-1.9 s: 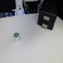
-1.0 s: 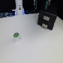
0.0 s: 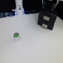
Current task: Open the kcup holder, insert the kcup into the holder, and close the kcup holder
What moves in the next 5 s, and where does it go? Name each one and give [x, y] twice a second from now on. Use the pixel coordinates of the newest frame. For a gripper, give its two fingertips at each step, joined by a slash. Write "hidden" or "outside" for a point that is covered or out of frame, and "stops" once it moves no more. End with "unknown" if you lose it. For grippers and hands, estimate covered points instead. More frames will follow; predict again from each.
black k-cup holder drawer with silver handle: [47, 17] [47, 17] [47, 17] [47, 17] [47, 17] [47, 17] [47, 19] [47, 20] [46, 21] [46, 23] [46, 24]
robot gripper with teal fingertips: [43, 8]/[52, 10] [44, 11]/[52, 14] [43, 14]/[51, 17] [43, 16]/[50, 19] [43, 19]/[49, 20] [43, 19]/[50, 21] [43, 22]/[49, 23] [42, 24]/[49, 26] [41, 26]/[48, 28] [40, 29]/[48, 31] [39, 30]/[47, 33]

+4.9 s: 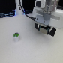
white k-cup with green lid: [16, 37] [16, 37] [16, 37] [16, 37] [16, 37] [16, 37] [16, 37] [16, 37] [16, 37] [17, 37] [22, 29]
robot gripper with teal fingertips: [40, 31]/[47, 33] [37, 29]/[47, 33] [33, 25]/[42, 32] [29, 22]/[35, 31] [24, 22]/[28, 31] [20, 25]/[22, 34] [17, 30]/[17, 38] [16, 33]/[16, 42] [16, 34]/[16, 40] [17, 35]/[16, 39] [21, 27]/[22, 31]

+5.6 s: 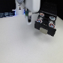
white k-cup with green lid: [29, 19] [35, 12] [41, 9] [45, 9] [47, 11] [47, 14] [47, 17] [46, 19] [46, 21] stops
robot gripper with teal fingertips: [27, 16]/[30, 22] [33, 11]/[37, 14] [38, 8]/[44, 10] [42, 9]/[48, 11] [44, 11]/[50, 12] [44, 14]/[49, 15] [44, 16]/[49, 18] [44, 18]/[49, 20] [43, 18]/[51, 20] [43, 15]/[53, 18] [42, 15]/[53, 17]

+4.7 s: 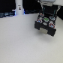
black k-cup holder drawer with silver handle: [46, 24] [46, 24] [46, 24] [46, 24] [46, 24] [46, 23] [46, 23] [47, 21] [47, 19] [47, 18] [47, 17]
robot gripper with teal fingertips: [43, 14]/[54, 16] [41, 16]/[52, 18] [39, 20]/[50, 24] [39, 28]/[51, 33] [39, 34]/[50, 36] [39, 35]/[49, 35] [41, 33]/[50, 32] [44, 29]/[52, 27] [46, 25]/[53, 24] [47, 23]/[53, 22] [48, 21]/[53, 19]

